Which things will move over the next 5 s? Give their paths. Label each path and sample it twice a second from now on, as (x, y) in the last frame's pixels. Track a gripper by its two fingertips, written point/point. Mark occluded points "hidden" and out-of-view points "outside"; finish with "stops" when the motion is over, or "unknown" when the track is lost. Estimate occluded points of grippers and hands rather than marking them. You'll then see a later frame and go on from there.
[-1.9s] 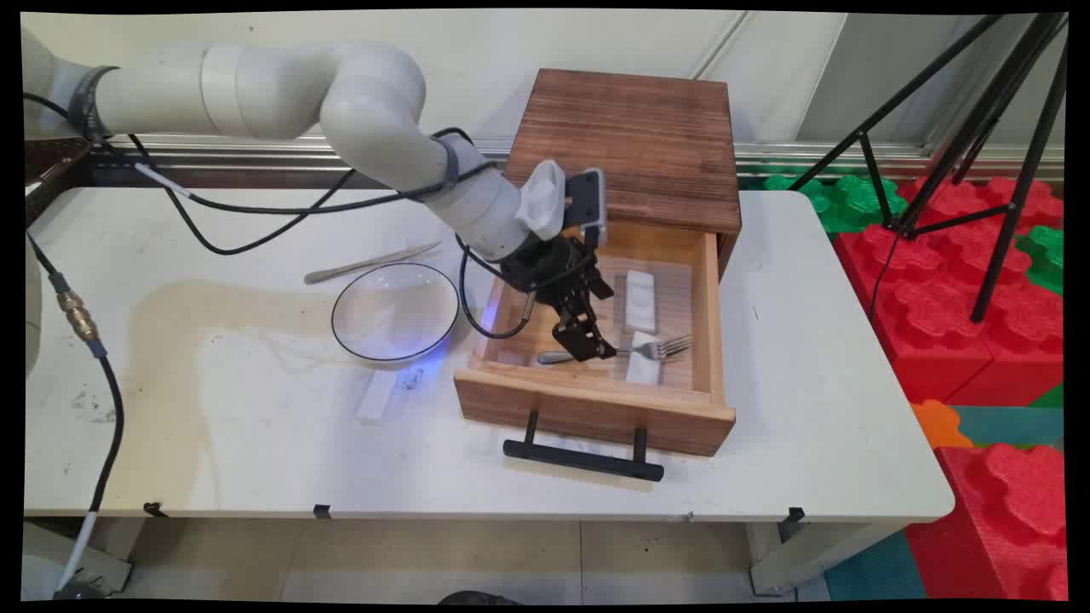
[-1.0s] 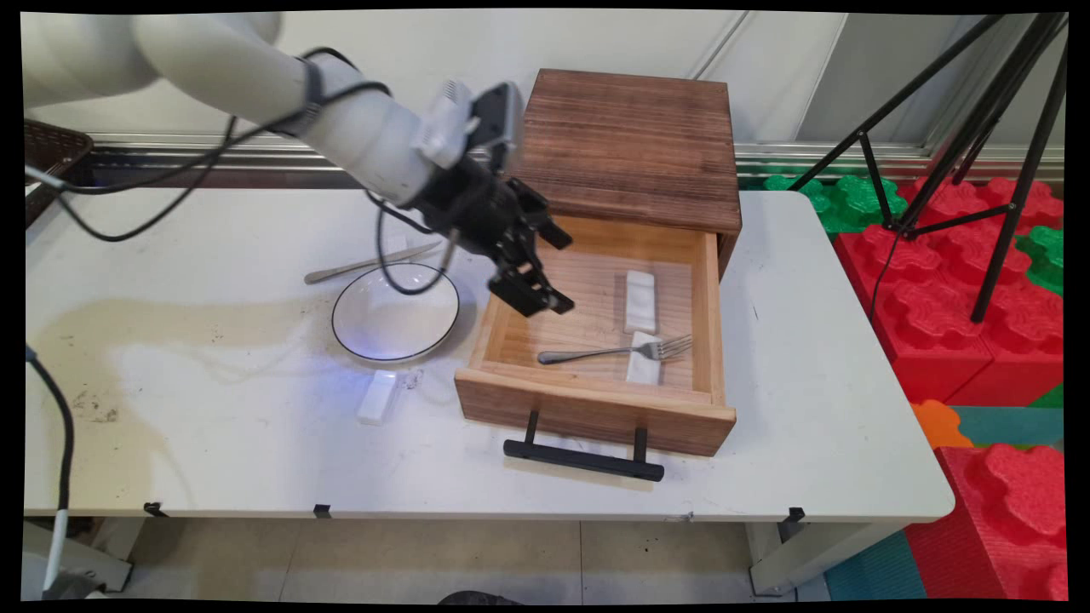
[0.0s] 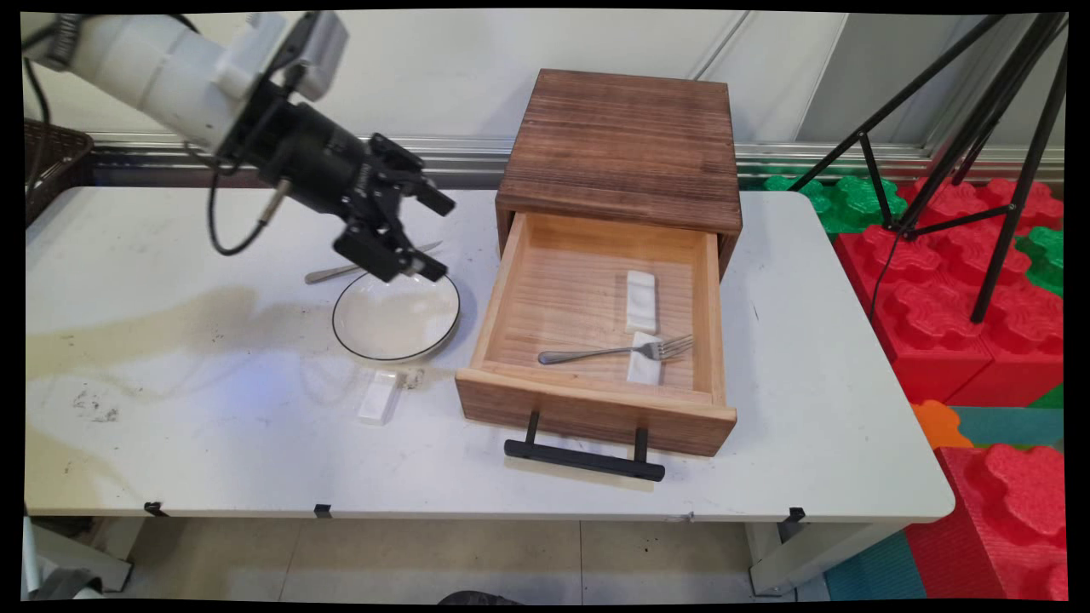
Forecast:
black robot gripper: (443, 272)/(451, 208) (411, 262)/(419, 198) (388, 259)/(390, 201) (355, 268)/(353, 215) (324, 272)/(322, 223) (317, 271)/(312, 221) (318, 271)/(313, 223) (342, 274)/(337, 226) (356, 279)/(353, 234) (356, 280)/(356, 238) (363, 271)/(364, 250)

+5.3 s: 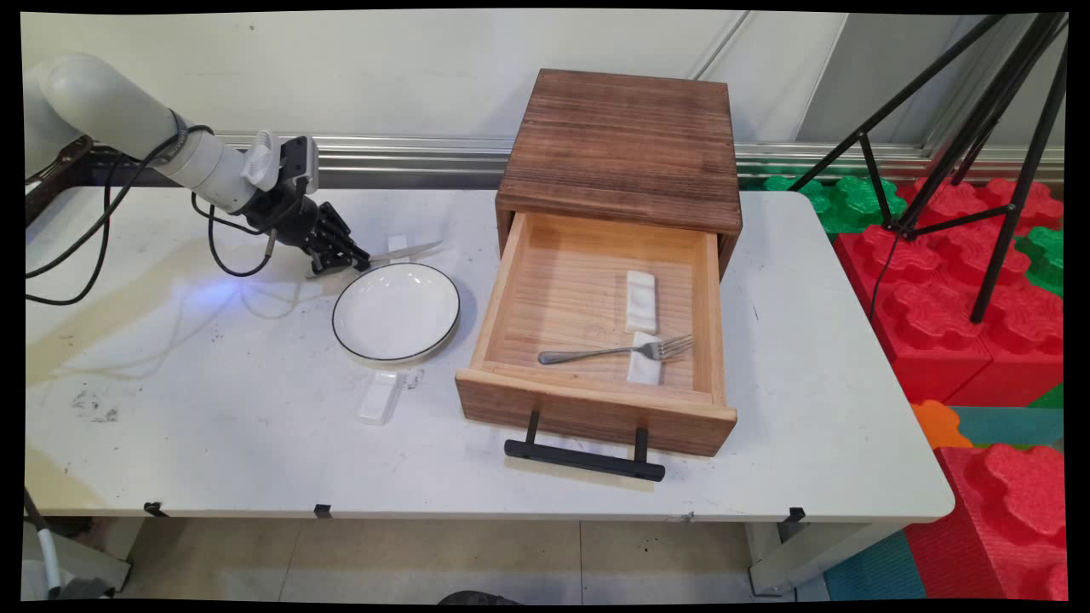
silver table knife: (373, 261) (369, 248) (369, 222) (380, 191) (413, 174) (483, 184) (548, 218) (592, 253) (603, 274) (611, 292) (608, 305)
black robot gripper: (366, 266)/(368, 257) (362, 255)/(364, 246) (362, 229)/(365, 221) (371, 200)/(374, 191) (403, 185)/(407, 175) (467, 196)/(471, 186) (531, 228)/(535, 218) (575, 261)/(579, 250) (589, 282)/(592, 271) (596, 298)/(599, 288) (594, 312)/(599, 279)

